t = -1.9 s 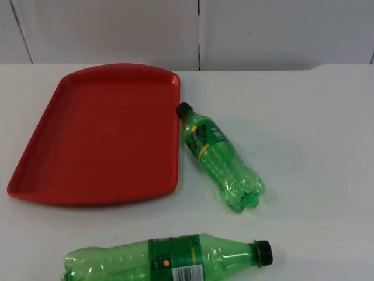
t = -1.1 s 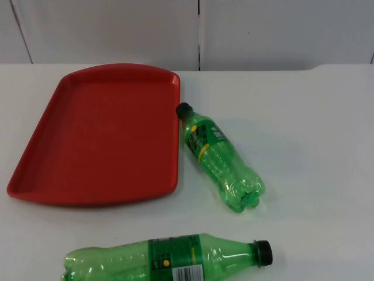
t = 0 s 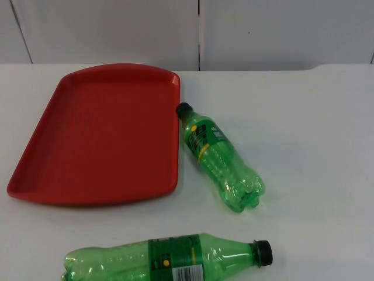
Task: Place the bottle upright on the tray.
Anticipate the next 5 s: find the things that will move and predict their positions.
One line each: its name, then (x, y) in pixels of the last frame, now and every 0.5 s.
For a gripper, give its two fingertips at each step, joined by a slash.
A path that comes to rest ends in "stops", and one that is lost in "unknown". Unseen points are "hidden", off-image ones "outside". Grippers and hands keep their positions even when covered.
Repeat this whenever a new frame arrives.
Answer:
left black gripper: outside outside (76, 82)/(32, 13) (150, 173)/(109, 83) (169, 241)/(145, 167) (170, 273)/(154, 212) (173, 280)/(162, 230) (176, 280)/(166, 234) (177, 280)/(169, 236) (178, 280)/(171, 240) (178, 280)/(173, 248)

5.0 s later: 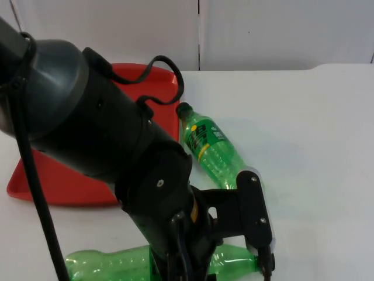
green plastic soda bottle: (167, 266) (179, 231) (217, 124) (226, 25) (152, 21) (79, 18) (76, 28) (85, 39) (85, 53) (82, 60) (83, 62)
left black gripper: (178, 280)/(173, 248) (190, 247)/(182, 212) (234, 128)/(212, 101) outside outside outside (89, 13)/(79, 0) (102, 28)/(93, 5) (103, 52)/(94, 23) (99, 64)/(92, 36) (102, 68)/(97, 40)

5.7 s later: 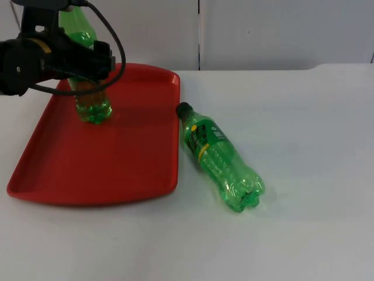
left black gripper: (105, 74)/(104, 47) (104, 77)/(102, 50) (103, 80)/(99, 53) (100, 78)/(95, 49) (93, 66)/(88, 29) outside outside outside outside outside outside

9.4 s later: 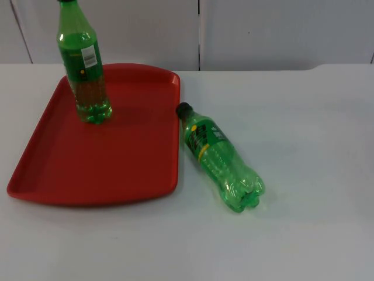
green plastic soda bottle: (220, 159) (220, 159) (220, 159) (220, 159) (220, 159) (220, 159) (225, 158) (226, 157) (227, 128) (201, 95) (157, 59)
right black gripper: outside outside (305, 39)/(342, 24) (221, 94)/(280, 75) (185, 135)/(244, 114) (185, 158)/(240, 138) (191, 160)/(242, 146) (201, 156)/(232, 145) (199, 127)/(231, 115) outside outside

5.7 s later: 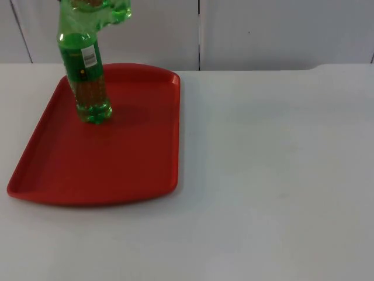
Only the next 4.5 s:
green plastic soda bottle: (96, 9) (96, 21) (95, 33) (88, 60) (81, 78) (81, 85) (81, 89) (82, 94) (82, 96) (78, 98)
right black gripper: outside outside (61, 0)/(93, 0) (55, 32)/(87, 17) (50, 66)/(83, 51) (51, 78)/(83, 62) (54, 84)/(85, 69) (56, 90)/(86, 75) (53, 95)/(91, 76) (46, 108)/(96, 83)

